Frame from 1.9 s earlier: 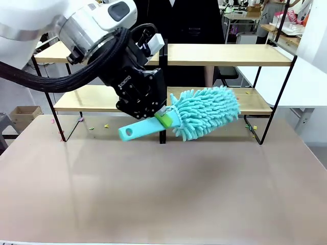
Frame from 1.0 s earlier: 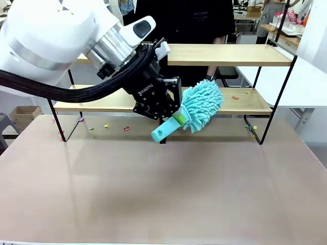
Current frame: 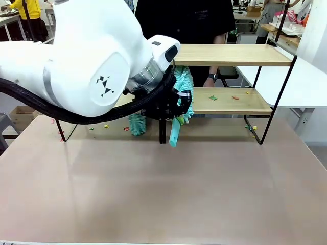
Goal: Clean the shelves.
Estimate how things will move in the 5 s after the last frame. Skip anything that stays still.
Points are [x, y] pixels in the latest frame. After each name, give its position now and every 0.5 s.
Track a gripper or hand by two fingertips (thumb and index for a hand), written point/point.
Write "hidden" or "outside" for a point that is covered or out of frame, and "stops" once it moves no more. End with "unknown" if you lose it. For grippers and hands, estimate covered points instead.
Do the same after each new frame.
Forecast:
turquoise microfiber duster: [181, 99] [192, 98] [203, 97] [216, 96] [235, 96] [254, 97] [260, 98] [247, 100] [220, 100] [158, 90] [79, 63]
turquoise microfiber duster: [138, 115] [118, 111] [99, 107] [83, 103] [83, 104] [84, 104] [98, 105] [135, 104] [148, 105] hidden hidden
green paper scrap: [213, 97] hidden hidden hidden hidden hidden [240, 134] stops
orange paper scrap: [236, 97] [236, 97] [236, 97] [237, 101] [245, 116] [253, 132] [258, 141] stops
yellow paper scrap: [248, 93] [248, 93] [248, 93] [248, 95] [251, 103] [253, 111] [253, 121] [251, 133] [250, 138] stops
red paper scrap: [126, 129] [108, 128] [90, 128] [76, 128] stops
yellow paper scrap: [106, 126] [91, 124] [76, 123] [64, 121] hidden hidden hidden [64, 121] [64, 121] hidden [64, 121]
green paper scrap: [91, 129] [81, 127] [70, 125] [62, 124] [62, 124] [62, 124] [62, 124] [62, 124] [62, 124] hidden [62, 124]
robot's left gripper: [180, 121]/[176, 122] [183, 123]/[179, 124] [195, 124]/[191, 125] [218, 123]/[214, 123] [239, 121]/[235, 121] [258, 121]/[254, 121] [263, 114]/[259, 115] [252, 115]/[247, 115] [207, 118]/[203, 118] [129, 116]/[126, 116] [39, 78]/[37, 80]

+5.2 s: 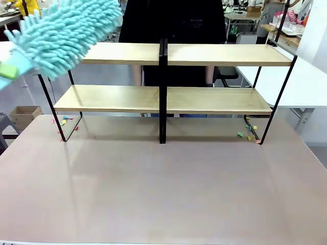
turquoise microfiber duster: [45, 49] [30, 53] [29, 55] [35, 64] [47, 79] [61, 142] [69, 175] [72, 169] [71, 169] [70, 174] [72, 187]
turquoise microfiber duster: hidden [155, 108] [156, 109] [159, 109] [163, 109] stops
hand on the right: outside [202, 92]/[204, 97] [208, 94]/[210, 98] [212, 94]/[214, 99] stops
robot's left gripper: [10, 75]/[10, 78] outside outside outside outside [0, 161]/[1, 163] [6, 189]/[7, 192] [23, 178]/[23, 181] [20, 169]/[23, 183] [16, 149]/[15, 164] [6, 113]/outside
robot's right gripper: outside outside outside outside outside [303, 84]/[304, 71] [309, 107]/[306, 92] stops

